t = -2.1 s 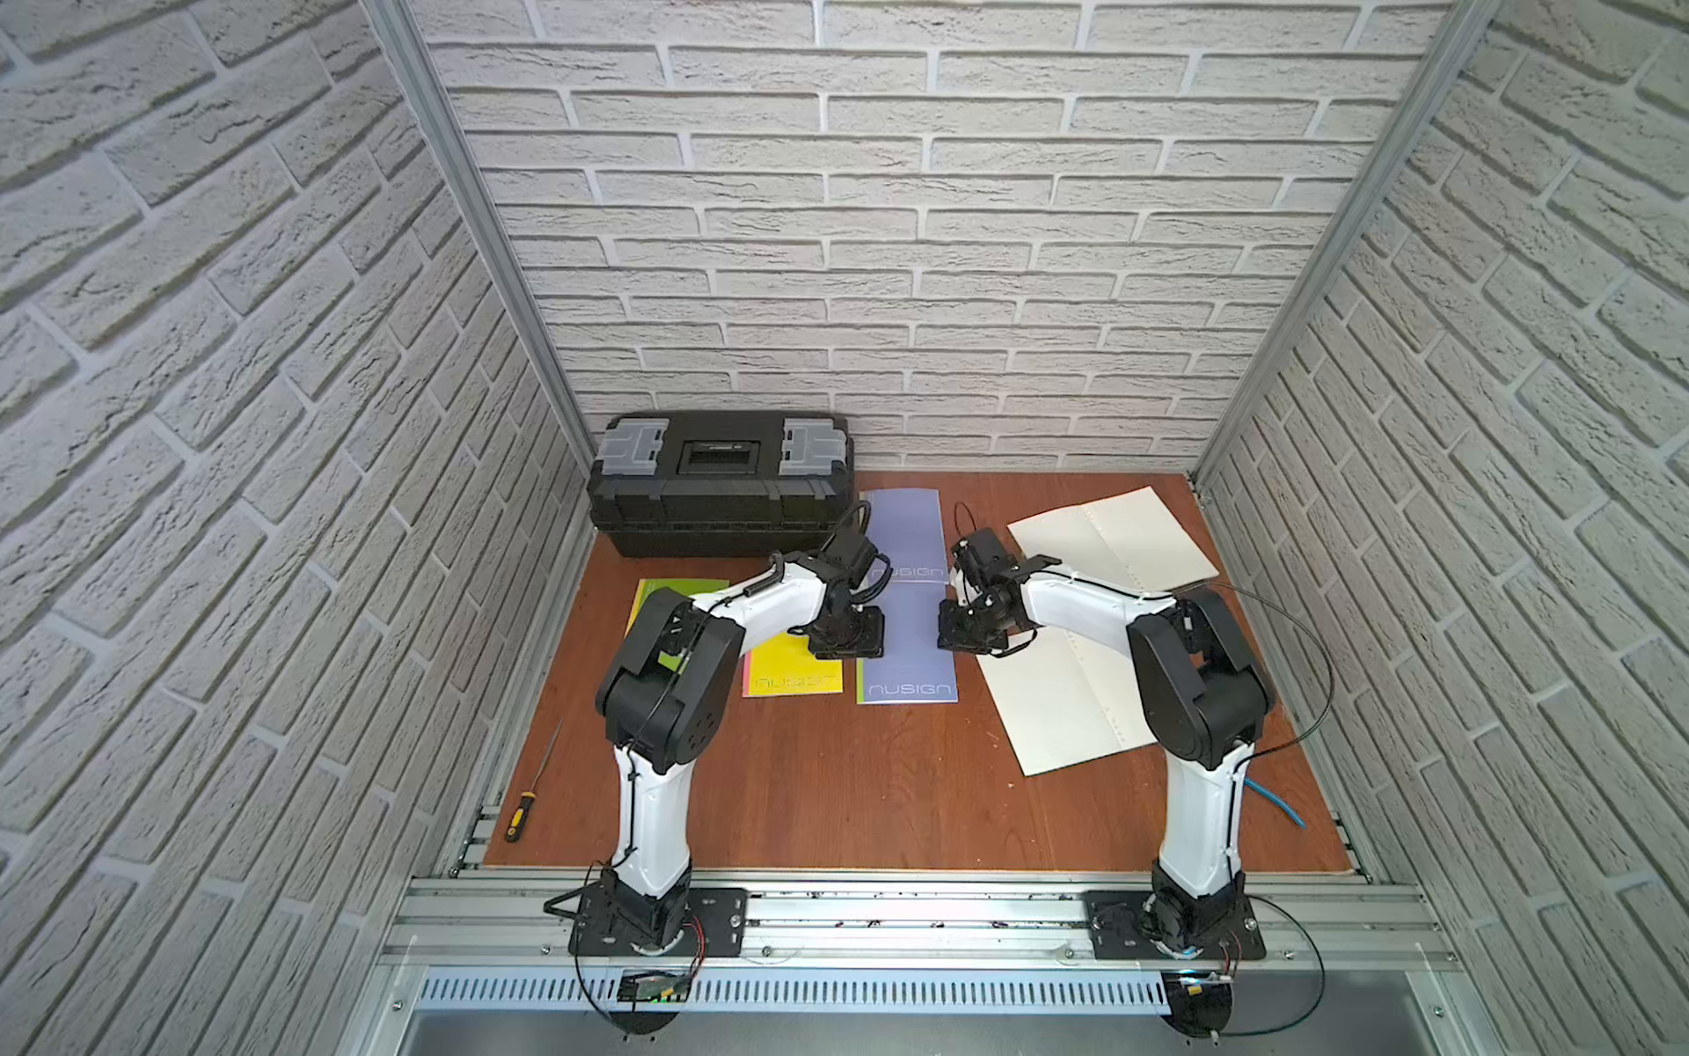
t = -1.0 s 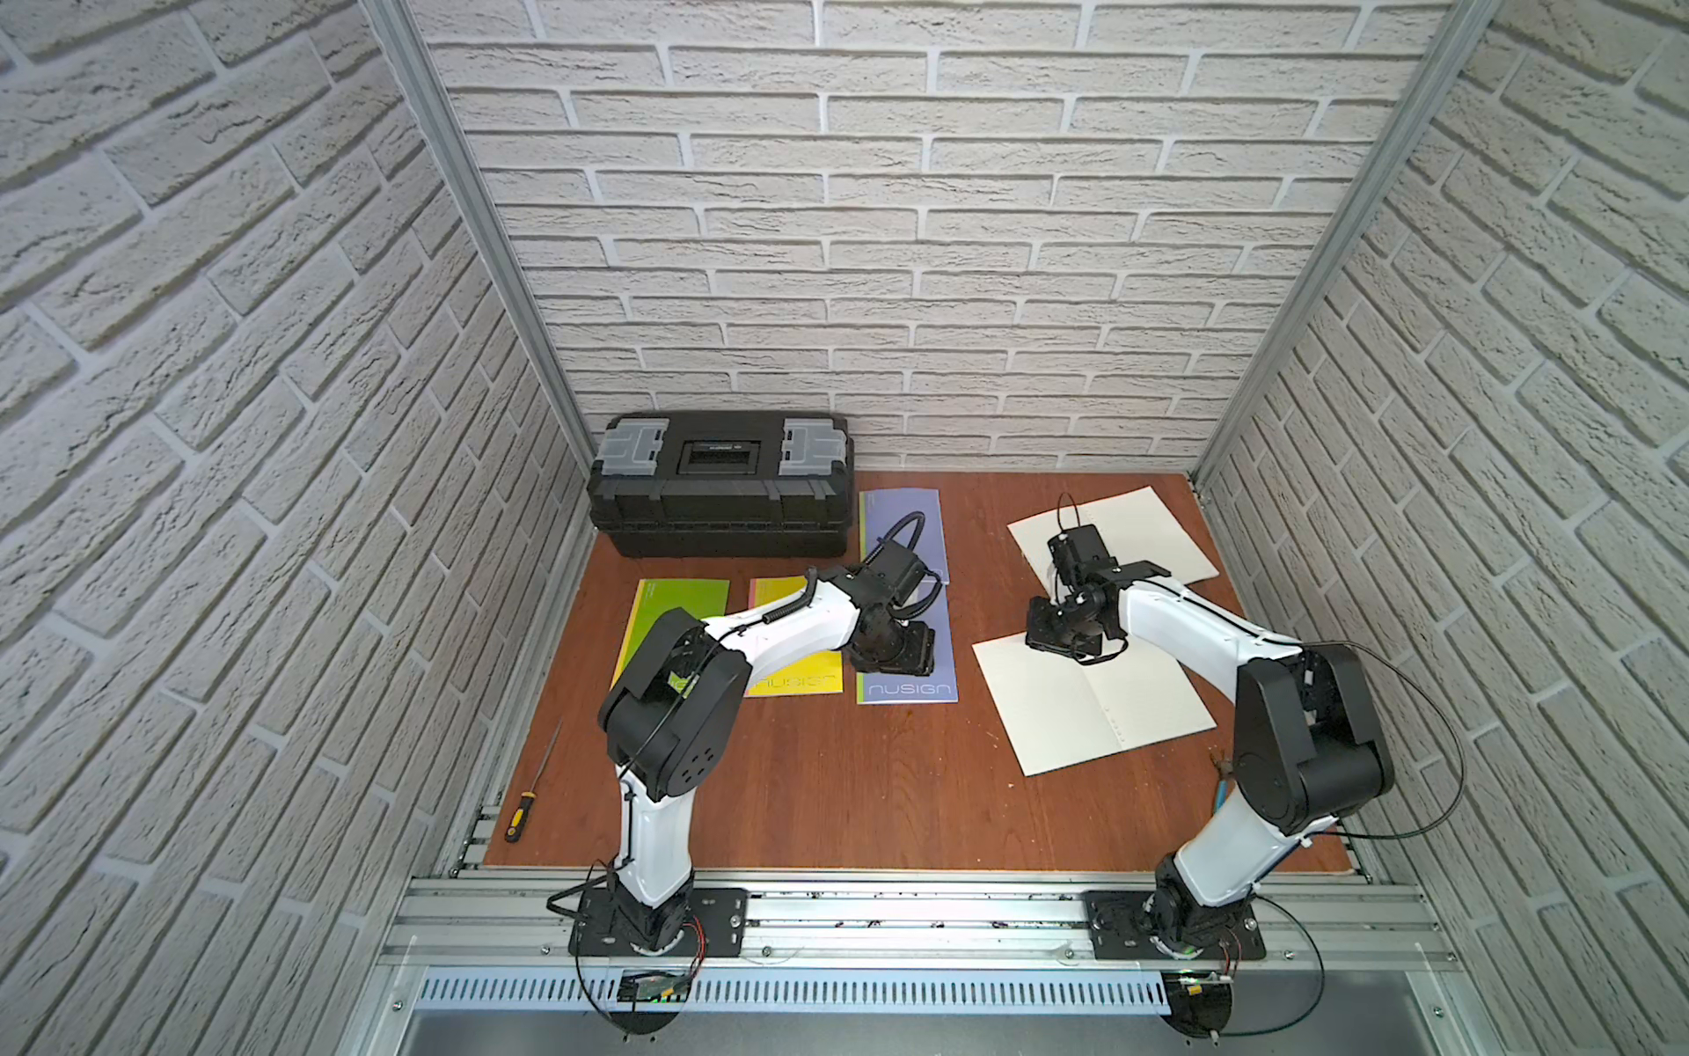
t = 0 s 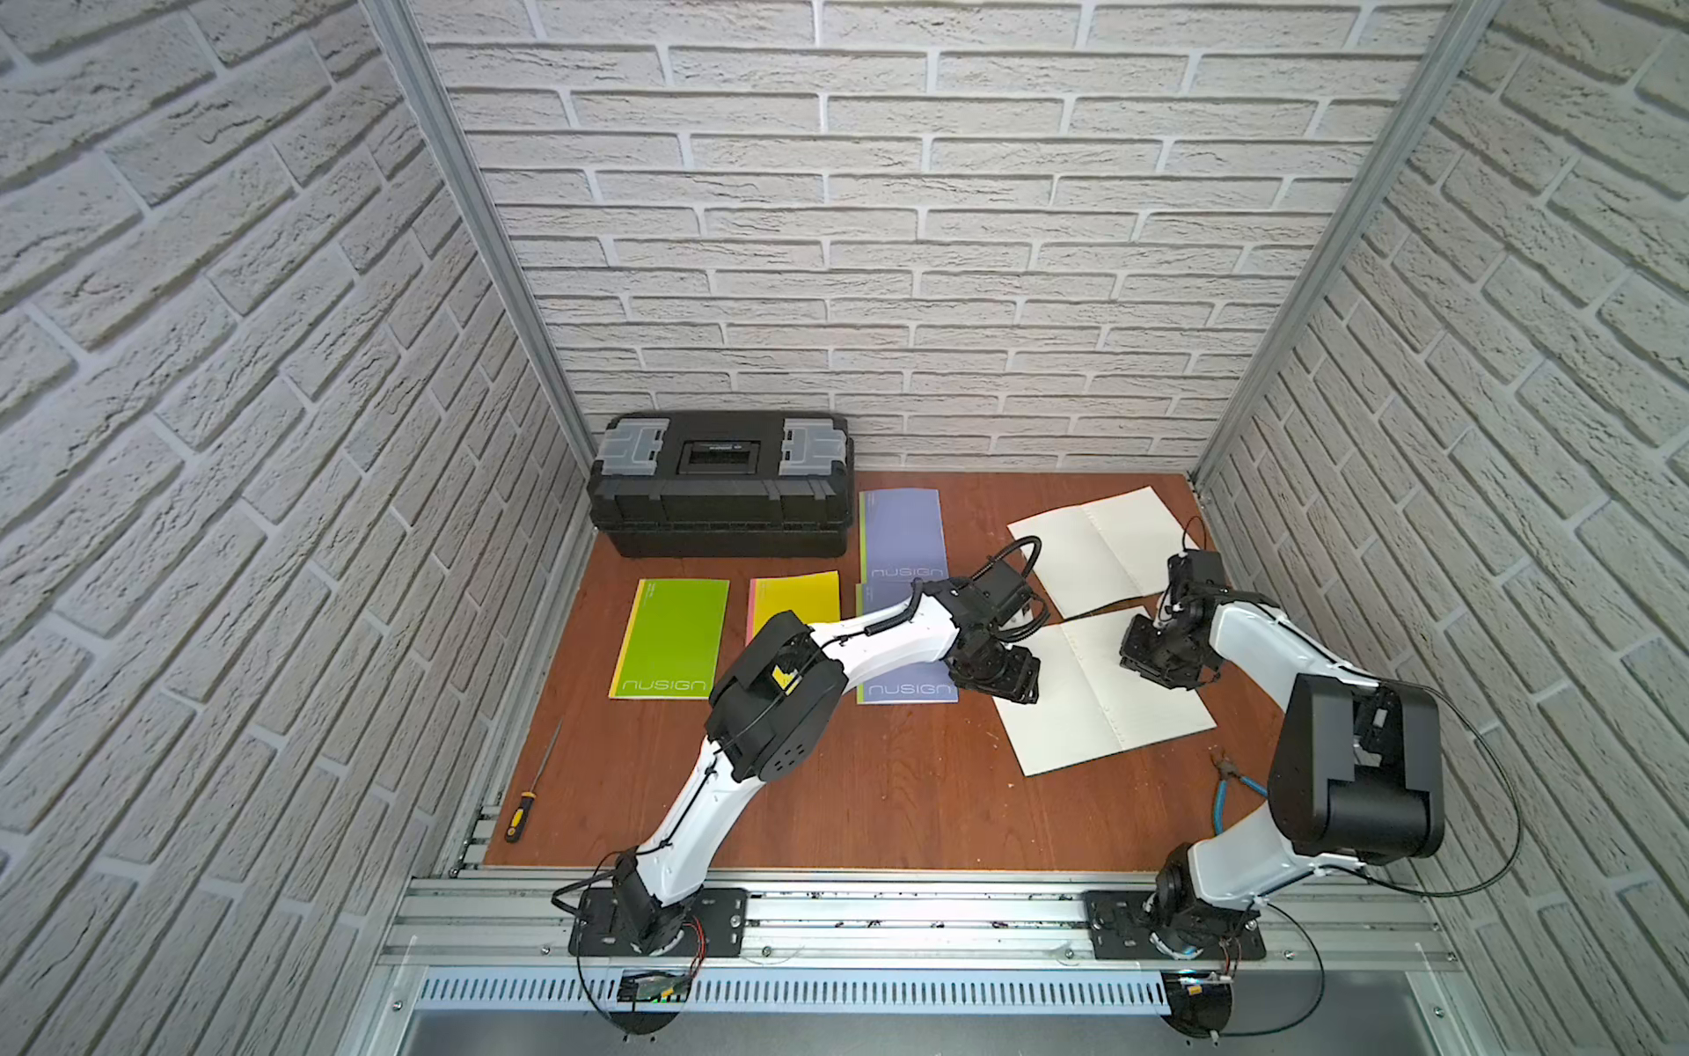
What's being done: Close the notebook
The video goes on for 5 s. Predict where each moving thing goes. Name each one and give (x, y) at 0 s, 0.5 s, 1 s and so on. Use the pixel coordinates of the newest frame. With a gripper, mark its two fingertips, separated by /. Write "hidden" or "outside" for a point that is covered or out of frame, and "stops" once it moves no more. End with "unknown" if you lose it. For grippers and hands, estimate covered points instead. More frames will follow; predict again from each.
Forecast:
yellow notebook with white pages: (1093, 689) (1093, 689) (1093, 689) (1084, 682) (1072, 676) stops
robot's left gripper: (998, 690)/(1037, 700) (1019, 704)/(1057, 717) (1018, 709)/(1056, 723) (999, 691)/(1037, 704) (979, 669)/(1015, 681) (959, 668)/(999, 682) (953, 674)/(996, 687) (950, 698)/(995, 704) (958, 707)/(1004, 706) stops
robot's right gripper: (1123, 663)/(1140, 672) (1146, 663)/(1162, 674) (1159, 671)/(1175, 682) (1162, 670)/(1177, 682) (1161, 672)/(1177, 684) (1160, 666)/(1175, 678) (1126, 656)/(1138, 663) (1103, 654)/(1115, 660) (1098, 655)/(1109, 661) (1096, 660)/(1108, 665) (1095, 678)/(1107, 684)

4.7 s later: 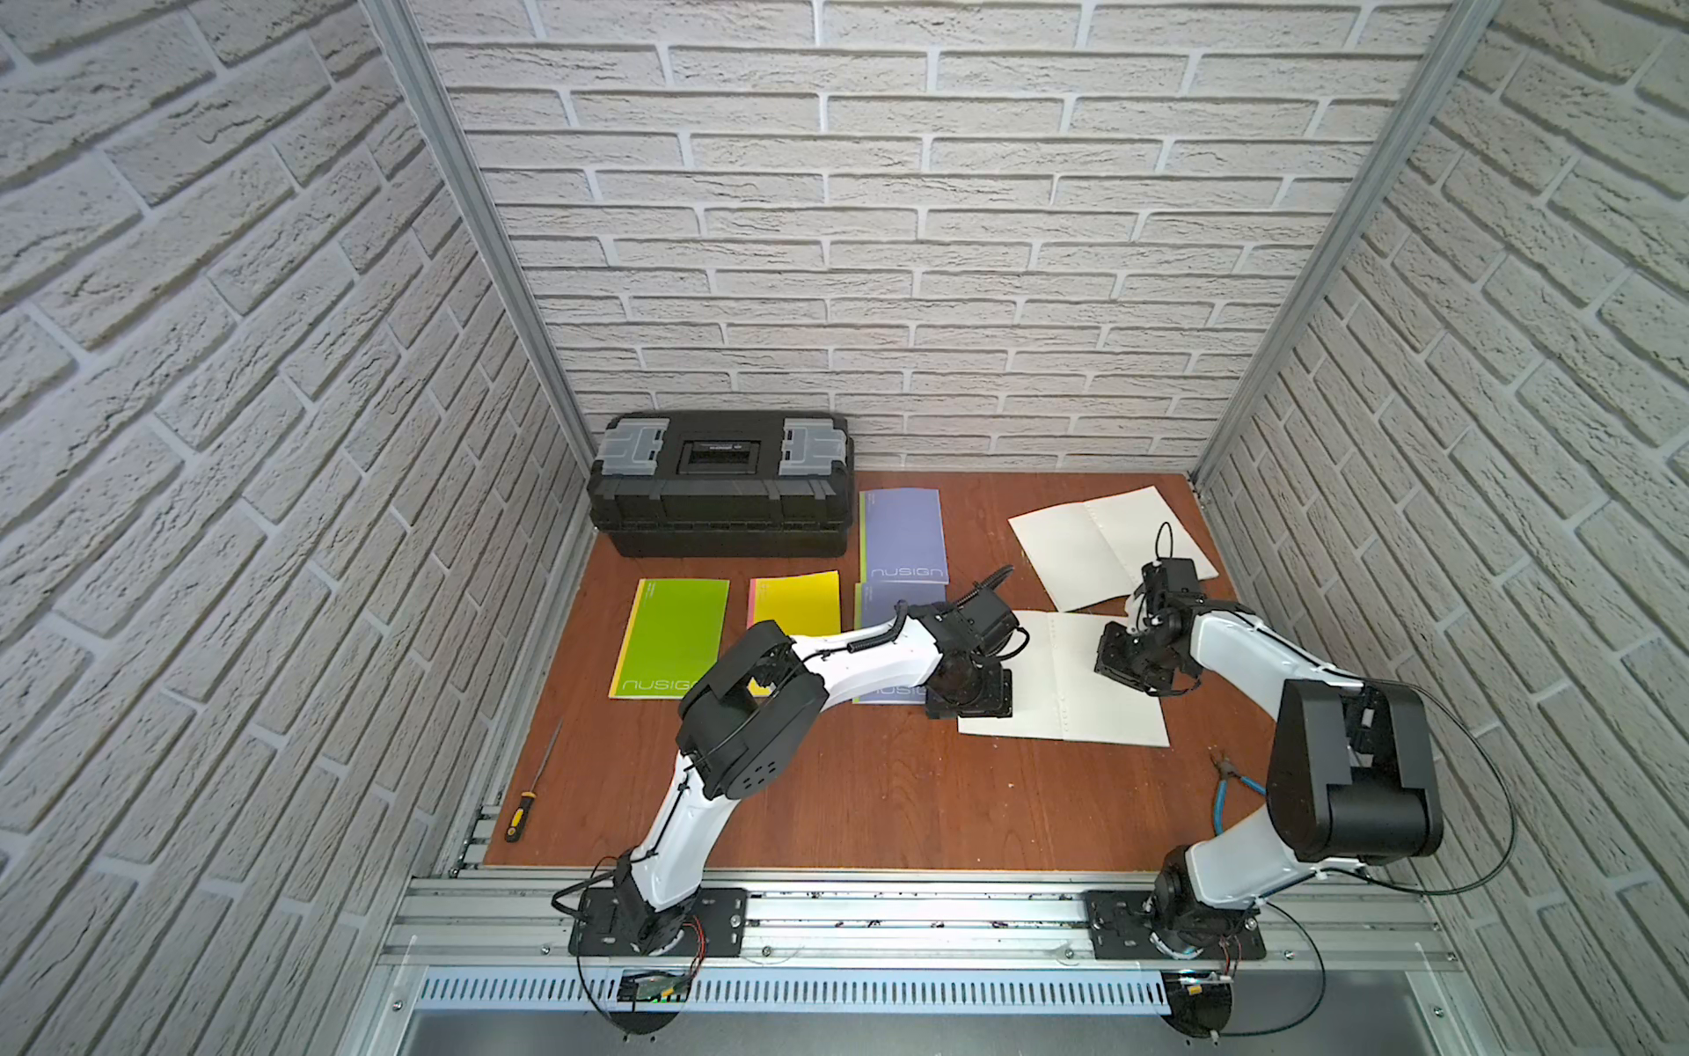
robot's left gripper: (961, 715)/(1008, 713) (958, 716)/(1005, 714) (963, 719)/(1010, 716) (969, 714)/(1014, 709) (984, 700)/(1027, 693) (972, 699)/(1014, 691) (981, 693)/(1019, 684) (982, 686)/(1008, 679) (984, 679)/(991, 677) (971, 678)/(975, 677) (945, 673)/(947, 672)

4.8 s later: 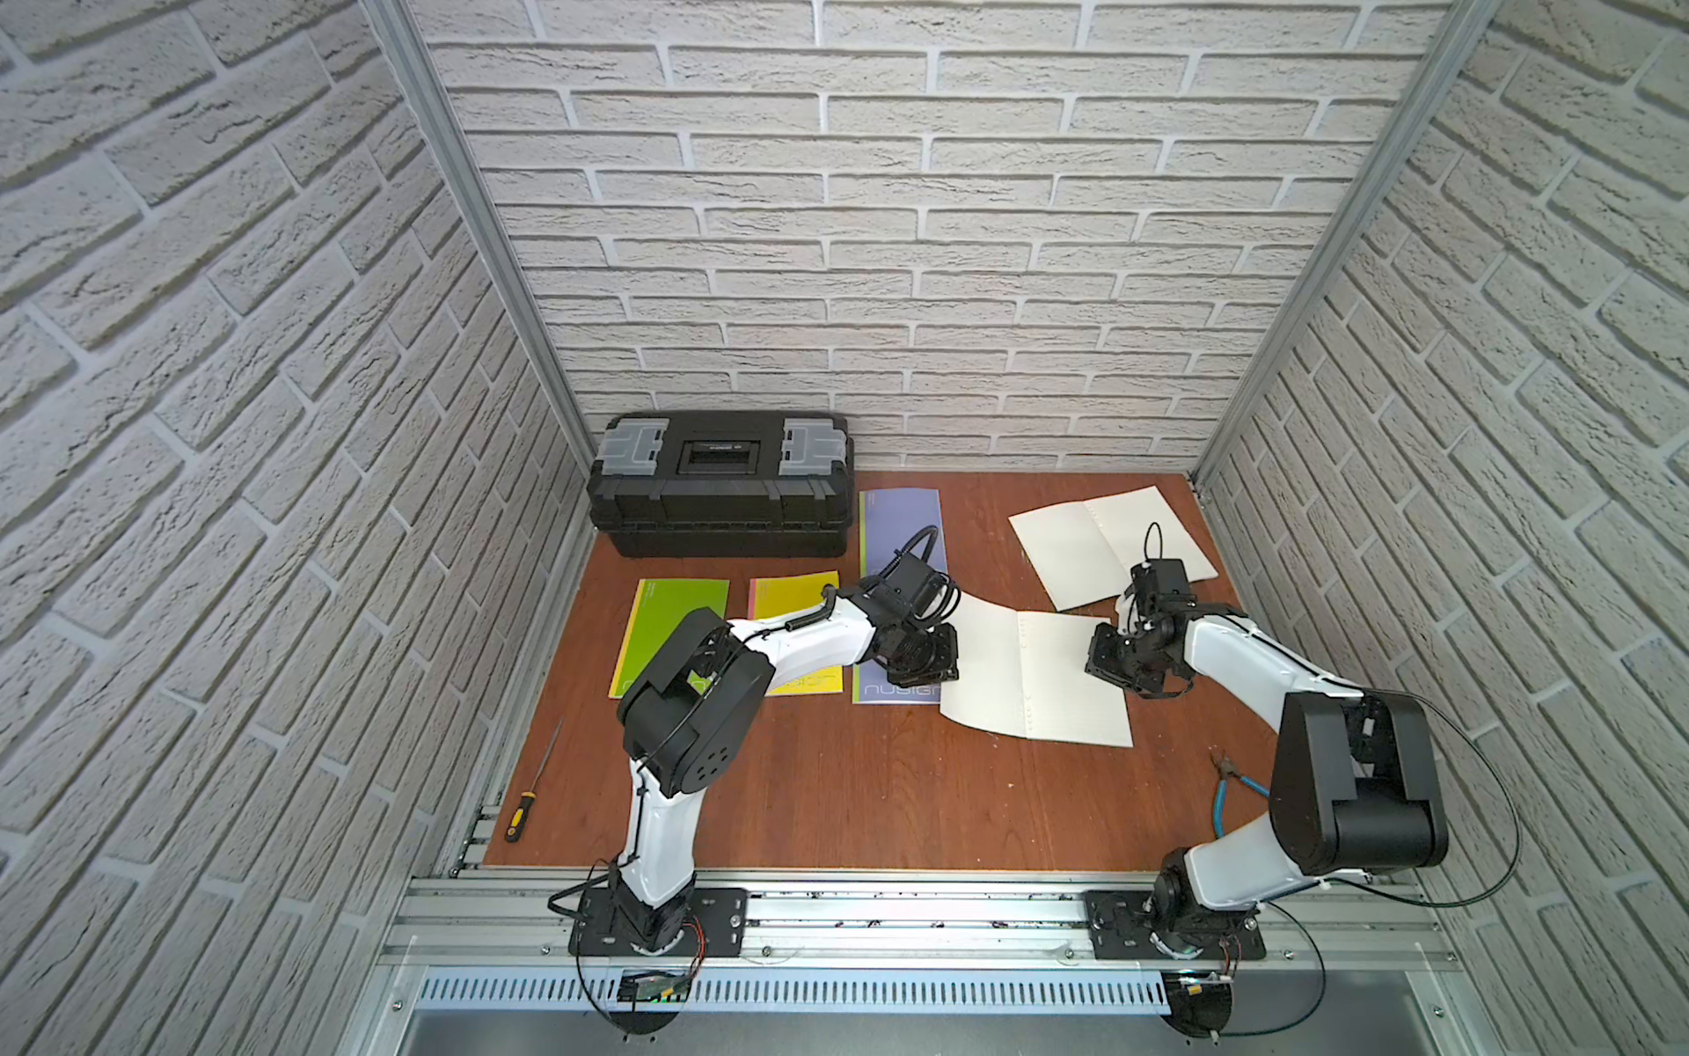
robot's left gripper: (954, 676)/(956, 675) (939, 672)/(941, 672) (935, 666)/(941, 665) (949, 645)/(968, 643) (984, 654)/(1008, 653) (1028, 652)/(1055, 653) (1045, 646)/(1071, 649) (1044, 648)/(1070, 650) (1020, 665)/(1046, 665) (1008, 667)/(1033, 665) (996, 655)/(1019, 651)
robot's right gripper: (1087, 669)/(1099, 674) (1088, 672)/(1100, 678) (1085, 678)/(1098, 683) (1089, 676)/(1102, 682) (1093, 667)/(1108, 674) (1106, 661)/(1122, 669) (1116, 659)/(1134, 669) (1112, 658)/(1131, 668) (1086, 667)/(1101, 675) (1076, 673)/(1088, 680) (1064, 659)/(1074, 664)

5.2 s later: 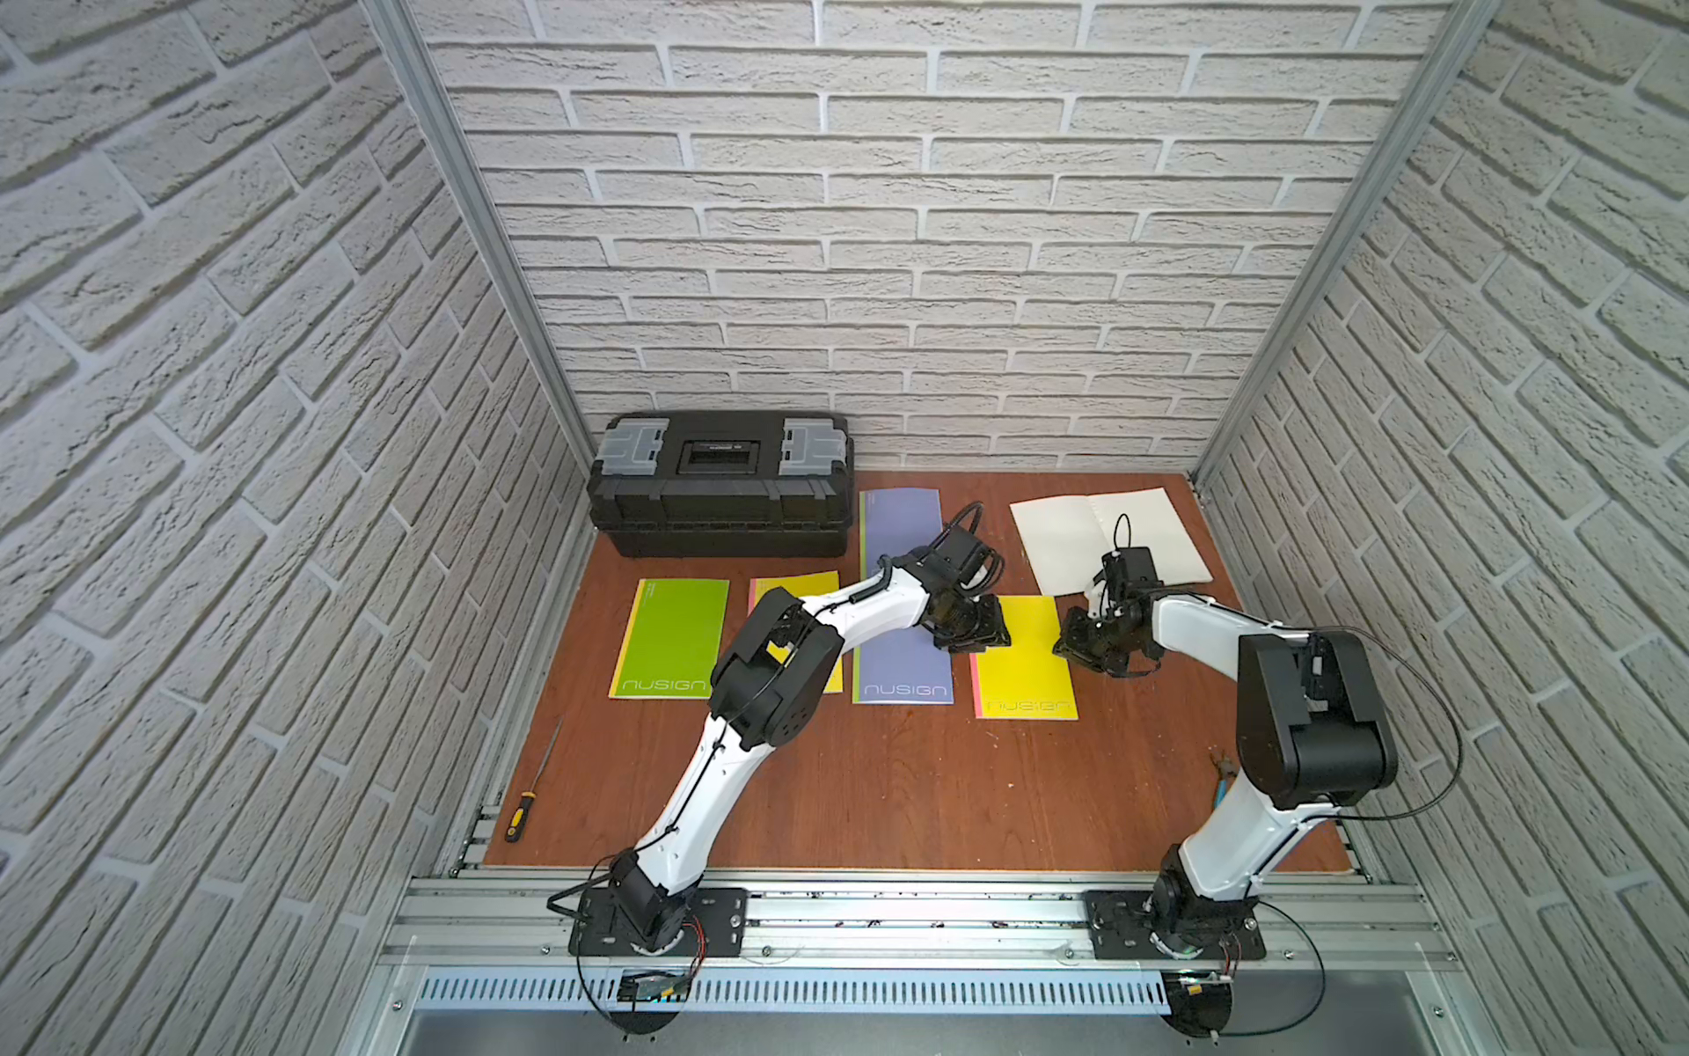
yellow notebook with white pages: (1021, 655) (1003, 649) (978, 651) (954, 653) (942, 655) stops
purple notebook: (903, 642) (903, 642) (880, 643) (856, 645) (843, 647) stops
yellow notebook with pink spine: (794, 634) (794, 634) (778, 634) (759, 635) (746, 636) stops
robot's left gripper: (988, 648)/(1011, 644) (969, 647)/(991, 641) (948, 647)/(970, 641) (925, 650)/(946, 644) (912, 650)/(934, 645) (915, 631)/(944, 628) (935, 620)/(965, 617) (932, 638)/(963, 636) stops
robot's right gripper: (1054, 651)/(1064, 656) (1032, 644)/(1042, 648) (1008, 644)/(1019, 647) (984, 649)/(994, 652) (971, 648)/(981, 651) (993, 627)/(1007, 631) (1053, 608)/(1069, 614) (1085, 550)/(1100, 557) (1102, 536)/(1116, 543) stops

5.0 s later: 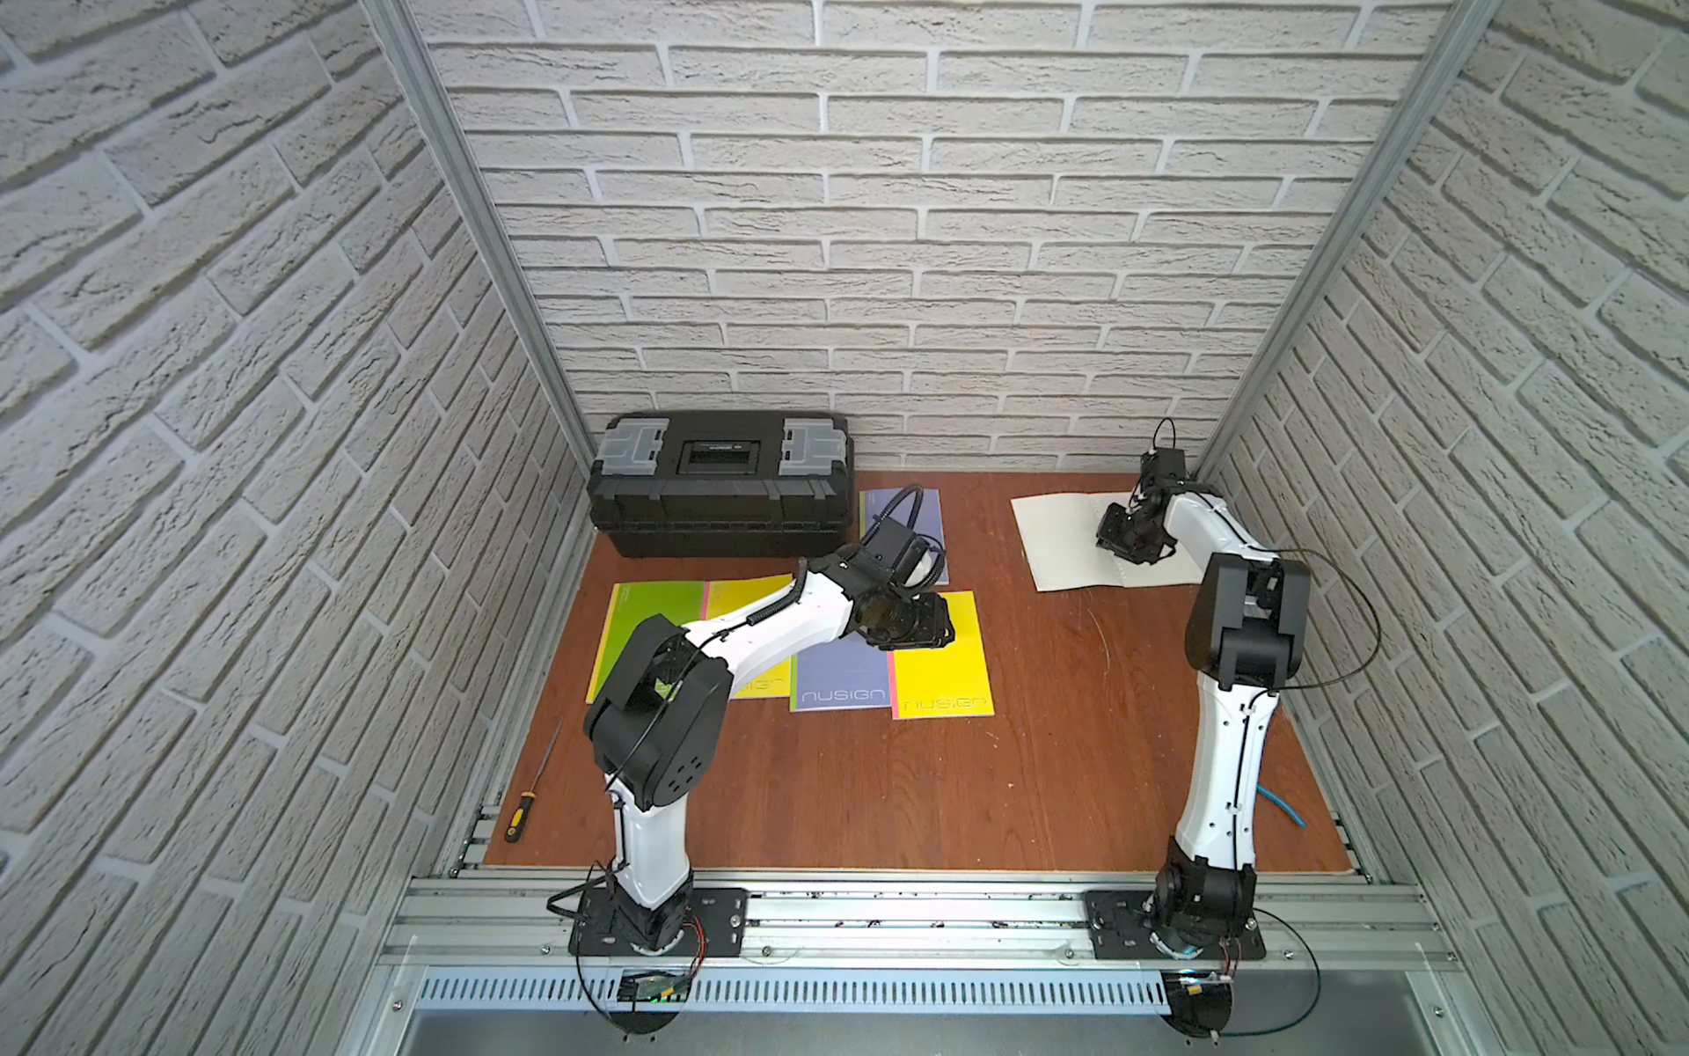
notebook with blank white pages: (1108, 539) (1108, 539) (1108, 544) (1097, 570) (1083, 584) stops
robot's left gripper: (922, 639)/(953, 638) (921, 640)/(953, 639) (920, 644)/(951, 642) (920, 647)/(952, 646) (936, 636)/(968, 634) (963, 636)/(997, 626) (990, 640)/(1022, 627) (1002, 638)/(1033, 626) (998, 643)/(1030, 632) (1000, 647)/(1032, 635) (1012, 645)/(1042, 633)
robot's right gripper: (1103, 543)/(1119, 551) (1104, 545)/(1118, 553) (1101, 551)/(1115, 559) (1095, 576)/(1107, 584) (1073, 593)/(1084, 602) stops

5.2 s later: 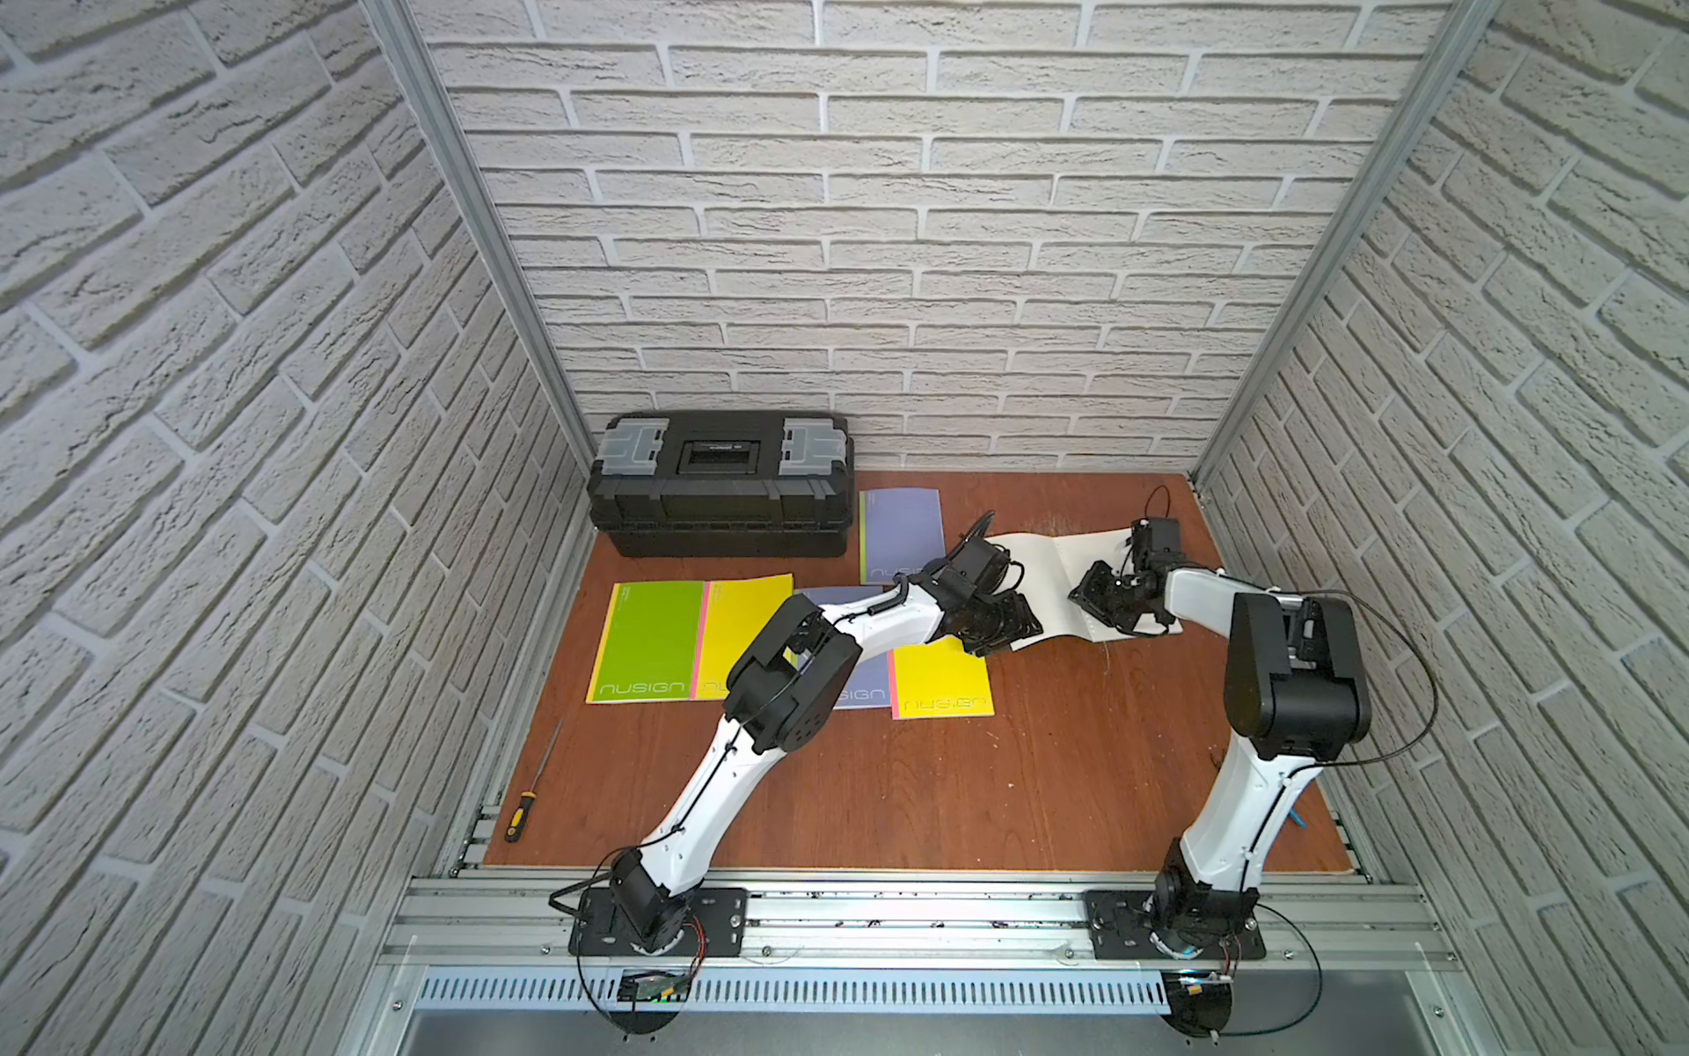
robot's left gripper: (1013, 643)/(1042, 630) (1014, 641)/(1041, 627) (1015, 633)/(1040, 619) (1017, 614)/(1038, 601) (1019, 611)/(1027, 607) (1007, 620)/(1011, 618) (986, 619)/(988, 618) (967, 625)/(983, 620) (987, 643)/(1012, 636) (996, 648)/(1023, 641) (997, 644)/(1026, 636)

